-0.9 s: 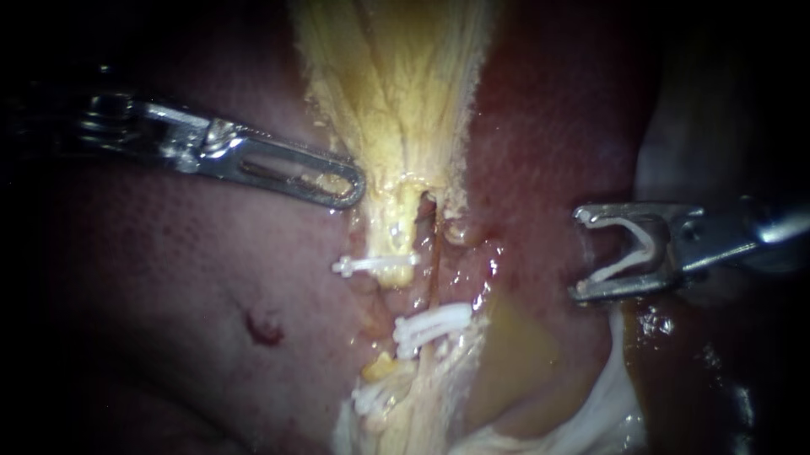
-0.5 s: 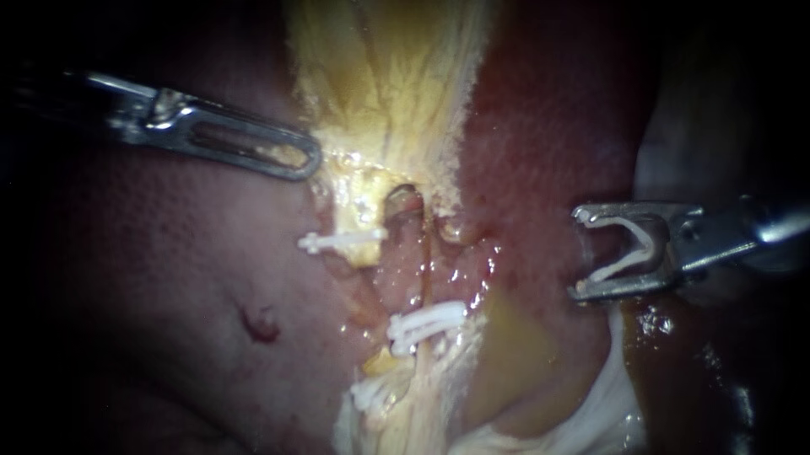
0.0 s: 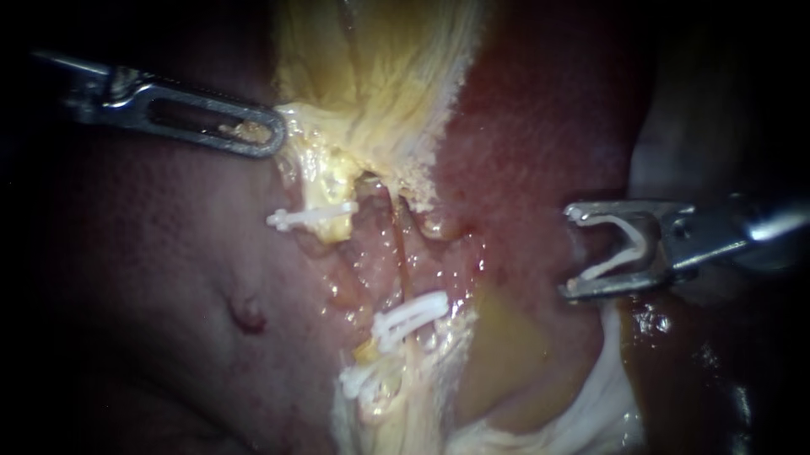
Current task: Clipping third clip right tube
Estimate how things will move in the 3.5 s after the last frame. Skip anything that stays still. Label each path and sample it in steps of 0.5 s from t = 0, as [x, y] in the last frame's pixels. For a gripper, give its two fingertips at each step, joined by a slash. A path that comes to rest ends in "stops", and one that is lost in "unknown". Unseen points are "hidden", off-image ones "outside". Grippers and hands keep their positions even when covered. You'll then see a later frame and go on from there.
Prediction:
white surgical clip: [610, 245] [523, 253] [469, 231] [428, 234] [413, 243] [410, 261] [413, 259] [420, 257]
right gripper: [566, 211]/[561, 292] [481, 222]/[471, 302] [428, 205]/[422, 269] [389, 211]/[382, 271] [371, 218]/[369, 281] [360, 238]/[371, 304] [360, 235]/[373, 298] [366, 238]/[377, 292]

